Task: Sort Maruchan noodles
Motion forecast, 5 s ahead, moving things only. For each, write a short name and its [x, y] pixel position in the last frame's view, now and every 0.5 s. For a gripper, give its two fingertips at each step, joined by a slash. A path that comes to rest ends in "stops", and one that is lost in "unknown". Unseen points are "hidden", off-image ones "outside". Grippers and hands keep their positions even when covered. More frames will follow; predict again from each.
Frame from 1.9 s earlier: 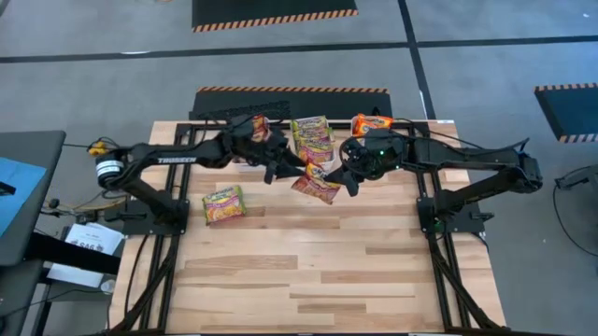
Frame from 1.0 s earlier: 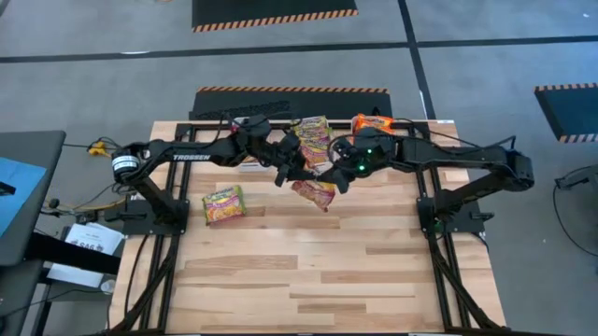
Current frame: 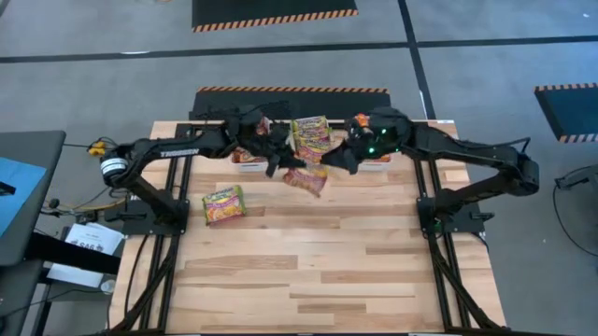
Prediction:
red Maruchan noodle packet: [306, 178] [270, 158] [252, 149] stops
robot's left gripper: [307, 164]/[307, 166] [269, 136]/[270, 137] [249, 143]/[251, 144] [244, 143]/[246, 144] [249, 139]/[251, 140] [248, 141]/[252, 143] [251, 133]/[258, 136] [251, 137]/[257, 141] [245, 158]/[253, 161] [246, 160]/[255, 162] [248, 162]/[256, 165]
robot's right gripper: [319, 165]/[321, 160] [329, 139]/[331, 134] [333, 132]/[336, 127] stops

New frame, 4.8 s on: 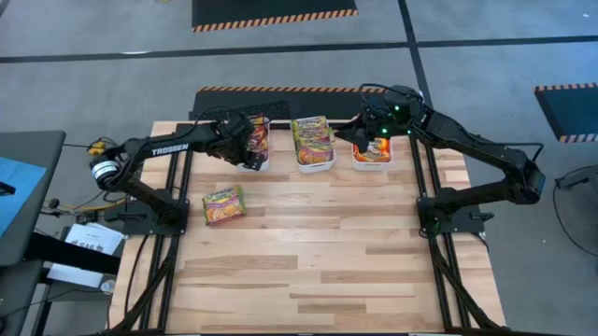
green Maruchan noodle packet: [224, 204] [224, 204] [224, 204] [224, 204] [224, 204] [224, 204] [230, 210] [240, 215] [249, 217] [262, 198] [274, 183]
robot's left gripper: [246, 161]/[254, 164] [247, 159]/[255, 162] [223, 171]/[232, 173] [215, 180]/[223, 184] [219, 191]/[226, 195] [218, 193]/[225, 196] [219, 200]/[226, 202] [232, 211]/[234, 211] [249, 207]/[249, 208] [267, 186]/[267, 186] [275, 172]/[275, 172]
robot's right gripper: [334, 134]/[337, 129] [334, 134]/[337, 129] [334, 135]/[337, 129] [335, 143]/[338, 137] [334, 145]/[337, 138] [334, 145]/[337, 138] [334, 145]/[337, 138] [334, 144]/[337, 137] [334, 144]/[337, 137] [334, 152]/[337, 145] [318, 155]/[323, 150]

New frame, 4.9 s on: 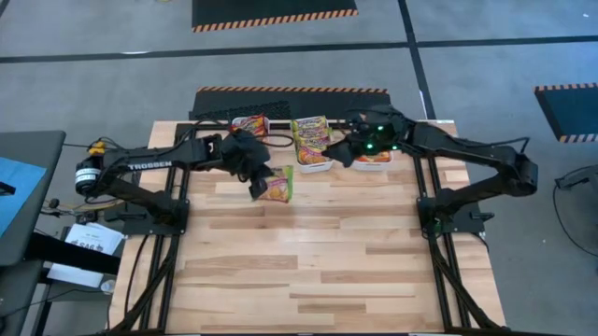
green Maruchan noodle packet: [273, 183] [277, 182] [282, 181] [285, 181] [288, 180] [296, 177] [318, 147] [319, 147] [316, 152] stops
robot's left gripper: [272, 173]/[272, 173] [280, 172]/[280, 172] [282, 168]/[282, 168] [287, 164]/[287, 164] [288, 160]/[289, 164] [290, 146]/[292, 154] [287, 131]/[290, 139] [282, 120]/[286, 127] stops
robot's right gripper: [321, 153]/[327, 148] [299, 165]/[304, 161] [292, 172]/[297, 168] [292, 168]/[297, 165] [293, 171]/[293, 171] [303, 170]/[304, 170] [327, 138]/[327, 138] [327, 138]/[327, 136] [322, 146]/[322, 145] [316, 148]/[317, 147] [321, 153]/[321, 149]

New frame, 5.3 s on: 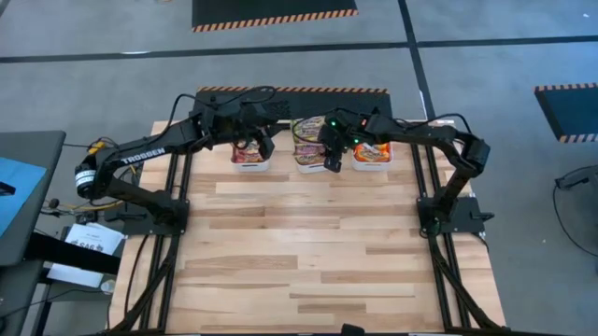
robot's left gripper: [278, 121]/[283, 128] [272, 122]/[276, 129] [254, 138]/[256, 145] [244, 167]/[244, 174] [228, 177]/[229, 184] [230, 180]/[232, 186] stops
robot's right gripper: [321, 156]/[323, 148] [322, 153]/[326, 143] [323, 138]/[328, 128] [326, 131]/[331, 120] [325, 130]/[328, 118] [353, 116]/[355, 103] [405, 136]/[406, 120] [421, 155]/[423, 141] [389, 165]/[393, 153] [379, 183]/[380, 171] [374, 197]/[373, 184]

